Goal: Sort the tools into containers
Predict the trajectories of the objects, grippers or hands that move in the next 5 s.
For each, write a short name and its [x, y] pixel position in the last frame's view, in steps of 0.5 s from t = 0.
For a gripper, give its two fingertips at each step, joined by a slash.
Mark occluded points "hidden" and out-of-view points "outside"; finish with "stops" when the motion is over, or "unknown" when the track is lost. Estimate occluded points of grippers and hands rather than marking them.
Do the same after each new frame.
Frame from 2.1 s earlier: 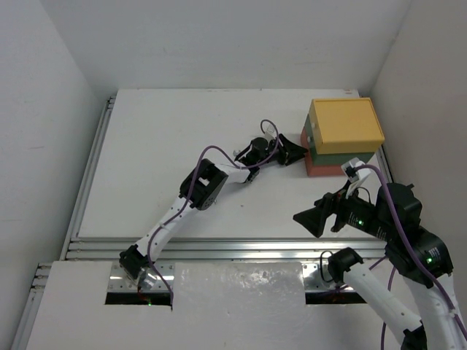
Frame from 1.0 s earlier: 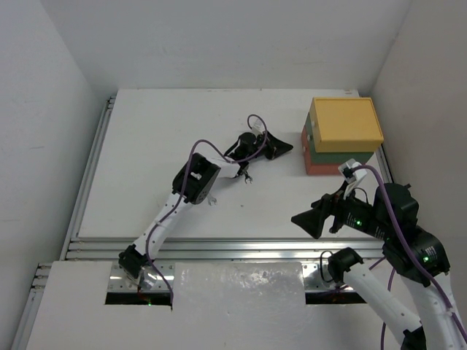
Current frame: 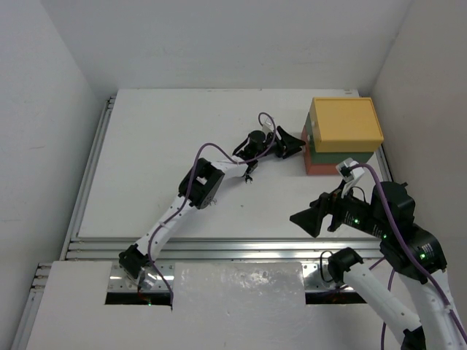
red drawer: [331, 150] [331, 150] [331, 150] [324, 150] [310, 150] stops
silver wrench: [242, 166] [242, 166] [242, 166] [242, 166] [242, 166] [242, 166] [242, 166] [242, 166] [242, 166] [243, 166] [251, 159]
robot's left gripper: [303, 148]/[305, 143] [305, 150]/[307, 146] [306, 149]/[307, 148] [298, 149]/[298, 147] [283, 148]/[284, 147] [275, 135]/[285, 123] [148, 133]/[165, 114] [134, 178]/[159, 168] stops
robot's right gripper: [291, 217]/[308, 205] [291, 217]/[308, 205] [291, 217]/[308, 205] [291, 217]/[308, 205] [290, 217]/[307, 205] [277, 205]/[295, 197] [250, 177]/[266, 172] [237, 164]/[246, 160] [241, 168]/[246, 165] [242, 165]/[243, 165] [246, 169]/[247, 169]

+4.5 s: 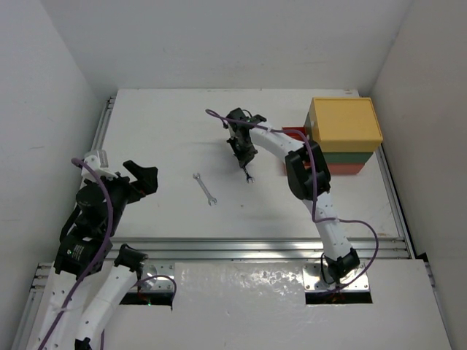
silver wrench: [243, 166] [252, 158] [258, 153] hidden hidden hidden hidden hidden hidden [289, 154] [289, 154]
silver wrench: [204, 189] [204, 189] [204, 189] [204, 189] [204, 189] [204, 189] [204, 189] [205, 194] [216, 196] [234, 189] [267, 162]
robot's left gripper: [131, 177]/[156, 168] [131, 177]/[155, 168] [131, 176]/[156, 168] [143, 176]/[167, 167] [170, 193]/[191, 182] [194, 191]/[209, 183] [198, 190]/[208, 185] [205, 187]/[205, 187] [225, 192]/[226, 192] [237, 187]/[238, 186] [198, 174]/[221, 164]
robot's right gripper: [242, 165]/[243, 165] [247, 168]/[248, 167] [283, 139]/[284, 138] [284, 135]/[296, 133] [262, 164]/[284, 158] [267, 178]/[289, 171] [264, 181]/[286, 174] [259, 183]/[280, 176] [235, 202]/[250, 197] [234, 197]/[234, 197] [264, 163]/[264, 163]

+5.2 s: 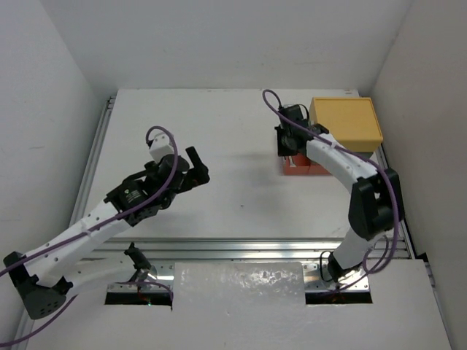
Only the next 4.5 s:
red drawer: [309, 151] [309, 151] [309, 151] [316, 151] [326, 151] [330, 151] stops
robot's left gripper: [179, 177]/[205, 168] [161, 183]/[189, 181] [162, 184]/[190, 181] [163, 184]/[191, 181] [163, 184]/[191, 182] [163, 184]/[191, 182] [162, 184]/[190, 181] [134, 177]/[162, 165] [102, 184]/[127, 167] [107, 185]/[132, 169]
robot's right gripper: [282, 152]/[282, 152] [286, 143]/[298, 141] [274, 141]/[274, 141] [290, 143]/[290, 143] [301, 143]/[301, 143] [306, 143]/[306, 143] [296, 145]/[298, 144] [290, 143]/[319, 139] [321, 184]/[351, 182] [320, 192]/[350, 190]

